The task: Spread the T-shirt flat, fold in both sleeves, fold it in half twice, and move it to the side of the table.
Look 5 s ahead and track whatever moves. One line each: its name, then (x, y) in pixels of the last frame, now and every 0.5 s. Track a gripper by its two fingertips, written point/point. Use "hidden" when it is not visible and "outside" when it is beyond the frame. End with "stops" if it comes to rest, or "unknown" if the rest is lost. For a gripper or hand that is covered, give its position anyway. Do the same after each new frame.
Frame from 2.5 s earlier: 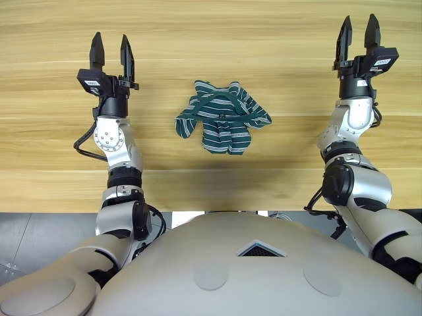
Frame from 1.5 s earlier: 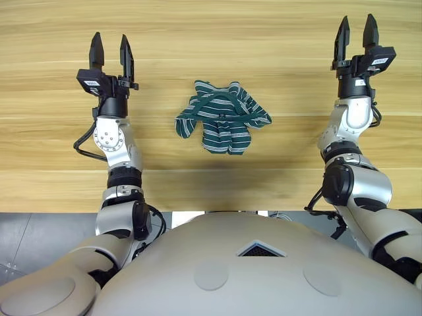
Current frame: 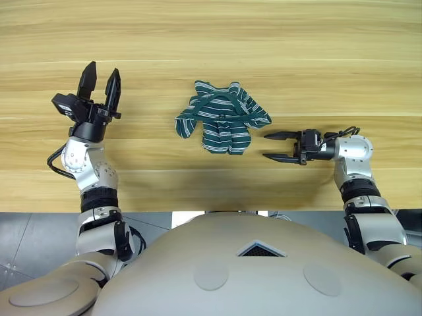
green striped T-shirt: (223, 117) (223, 117) (223, 117) (223, 117) (223, 117) (222, 117) (222, 117) (222, 117) (222, 111) (223, 86) (214, 65)
left gripper: (94, 61)/(116, 68) (97, 63)/(120, 71) (106, 62)/(129, 72) (114, 65)/(136, 76) (126, 81)/(147, 93) (143, 95)/(161, 107) (163, 109)/(177, 120) (179, 120)/(188, 130) (176, 111)/(178, 113) (153, 53)/(156, 57) (152, 9)/(155, 13)
right gripper: (262, 155)/(264, 137) (271, 144)/(272, 120) (258, 137)/(263, 112) (256, 129)/(262, 116) (260, 122)/(262, 118) (260, 120)/(261, 116) (259, 118)/(259, 114) (257, 116)/(258, 111) (261, 99)/(262, 95) (284, 36)/(285, 31) (288, 9)/(290, 3)

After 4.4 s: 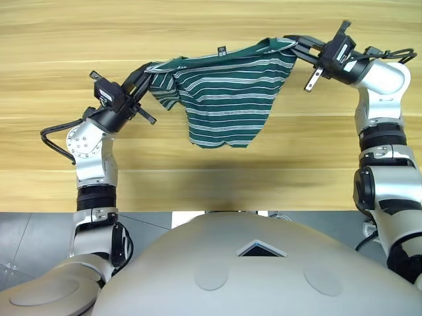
green striped T-shirt: (226, 91) (214, 68) (216, 53) (214, 21) (188, 11) (208, 44) (212, 109) (210, 110) (218, 123) stops
left gripper: (154, 65)/(156, 68) (152, 9)/(155, 13) outside outside outside (158, 55)/(159, 58) (185, 170)/(185, 173) (181, 169)/(181, 172) (177, 176)/(177, 180) (175, 129)/(183, 141) (175, 90)/(192, 107)
right gripper: (284, 43)/(284, 38) (288, 9)/(290, 3) outside outside outside (277, 68)/(278, 65) (276, 142)/(276, 139) (272, 146)/(272, 143) (276, 174)/(273, 167) (270, 133)/(271, 122) (253, 86)/(256, 74)

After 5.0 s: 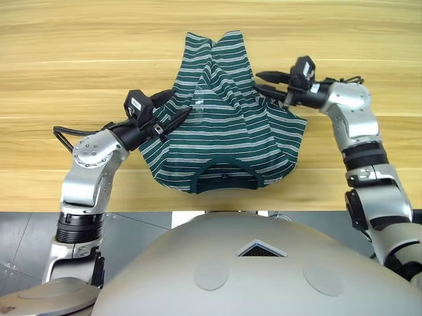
green striped T-shirt: (219, 125) (219, 125) (240, 112) (237, 111) (234, 110) (232, 109) (228, 107) (226, 105) (222, 107) (220, 106) (219, 105)
left gripper: (175, 90)/(192, 107) (178, 78)/(195, 93) (184, 83)/(202, 98) (189, 46)/(204, 55) (196, 33)/(209, 39) (207, 58)/(218, 63) (193, 56)/(201, 61) (176, 55)/(185, 59) (171, 62)/(182, 64) (160, 28)/(176, 30) (165, 28)/(182, 32)
right gripper: (253, 86)/(256, 74) (233, 76)/(240, 69) (268, 71)/(272, 66) (262, 72)/(266, 67) (255, 73)/(260, 69) (249, 75)/(253, 70) (258, 72)/(262, 68) (268, 72)/(272, 68) (264, 78)/(269, 73) (271, 44)/(275, 40) (259, 38)/(263, 34)

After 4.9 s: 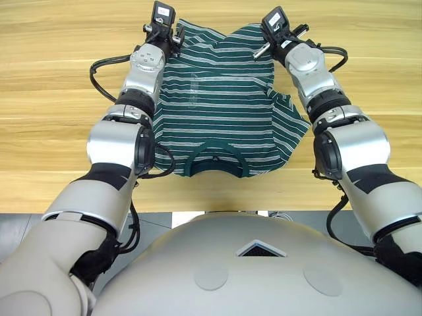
green striped T-shirt: (219, 105) (219, 105) (206, 99) (209, 102) (212, 105) (215, 108) (217, 109) (216, 108) (216, 107) (217, 106) (219, 105)
left gripper: (165, 24)/(183, 27) (167, 45)/(180, 50) (144, 51)/(154, 55) (124, 71)/(137, 73) (103, 92)/(120, 91) (96, 112)/(116, 110) (133, 128)/(149, 128) (136, 128)/(145, 127) (144, 129)/(149, 129) (164, 130)/(173, 133) (184, 131)/(197, 137)
right gripper: (262, 32)/(267, 28) (245, 63)/(249, 60) (253, 58)/(257, 55) (251, 82)/(254, 79) (248, 107)/(250, 104) (247, 126)/(247, 124) (247, 126)/(248, 123) (247, 125)/(247, 122) (246, 123)/(247, 121) stops

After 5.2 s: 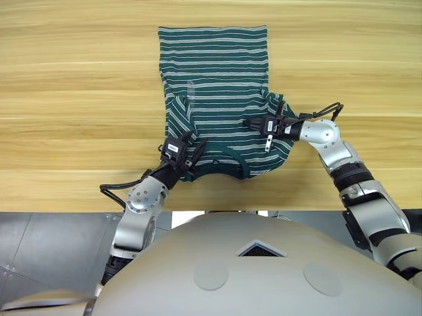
left gripper: (192, 132)/(207, 139) (175, 116)/(191, 125) (175, 113)/(190, 124) (176, 117)/(192, 126) (178, 120)/(194, 129) (178, 120)/(194, 128) (178, 120)/(194, 128) (179, 120)/(196, 128) (179, 120)/(197, 127) (174, 120)/(191, 130) (136, 120)/(155, 136)
right gripper: (243, 124)/(243, 121) (251, 105)/(253, 101) (300, 146)/(305, 139) (294, 137)/(303, 131) (289, 128)/(300, 123) (286, 124)/(297, 118) (291, 121)/(294, 118) (265, 130)/(268, 128) (248, 135)/(255, 130) (248, 137)/(258, 122) (302, 119)/(321, 95)

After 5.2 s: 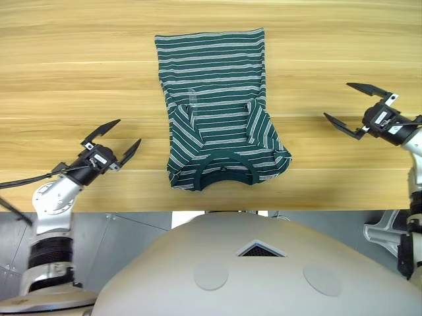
green striped T-shirt: (217, 110) (217, 110) (217, 110) (217, 109) (217, 109) (220, 128) (228, 127) (227, 94) stops
left gripper: (121, 120)/(141, 139) (146, 144)/(156, 140) (171, 169)/(171, 142) (185, 158)/(188, 134) (187, 157)/(190, 146) (187, 179)/(188, 174) (170, 148)/(170, 154) (178, 79)/(180, 83) (171, 86)/(176, 89) (151, 74)/(164, 79) (137, 65)/(158, 70)
right gripper: (324, 113)/(346, 84) (298, 116)/(313, 116) (272, 119)/(280, 149) (258, 124)/(273, 150) (257, 139)/(269, 150) (268, 165)/(271, 168) (287, 152)/(286, 146) (291, 85)/(291, 78) (277, 92)/(280, 85) (284, 80)/(292, 71) (286, 72)/(299, 65)

